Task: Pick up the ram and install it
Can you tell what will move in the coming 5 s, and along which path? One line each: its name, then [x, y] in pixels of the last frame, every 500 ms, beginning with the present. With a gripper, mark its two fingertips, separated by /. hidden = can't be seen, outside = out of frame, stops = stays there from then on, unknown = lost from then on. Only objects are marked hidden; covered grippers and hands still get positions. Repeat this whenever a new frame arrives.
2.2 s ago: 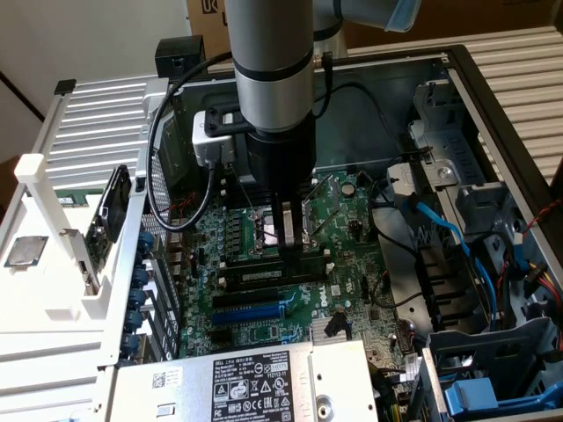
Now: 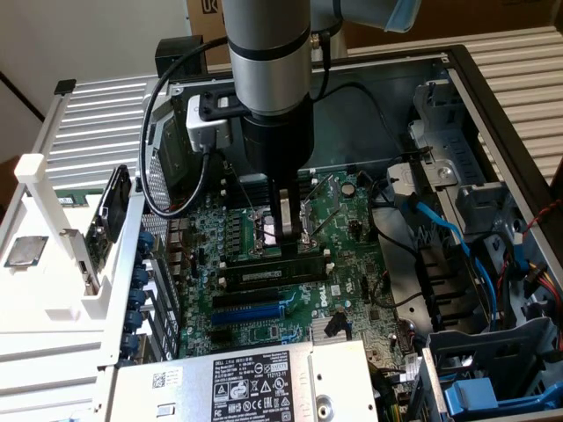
black robot gripper: [289, 256]/[289, 251] [286, 257]/[285, 251] [283, 257]/[282, 252] [281, 259]/[281, 254] stops

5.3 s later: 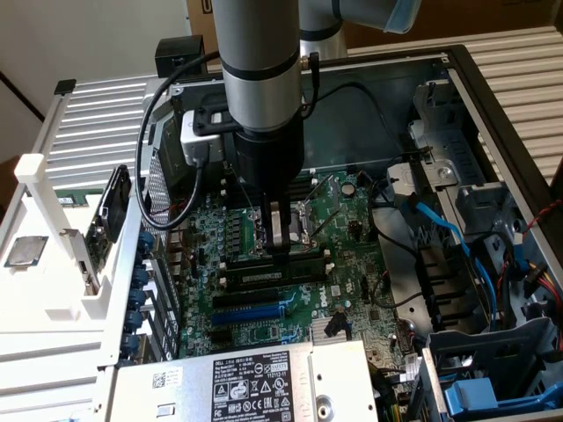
black robot gripper: [281, 264]/[280, 258] [281, 264]/[280, 259] [281, 265]/[280, 259] [280, 259]/[279, 253] [279, 254]/[278, 249] stops

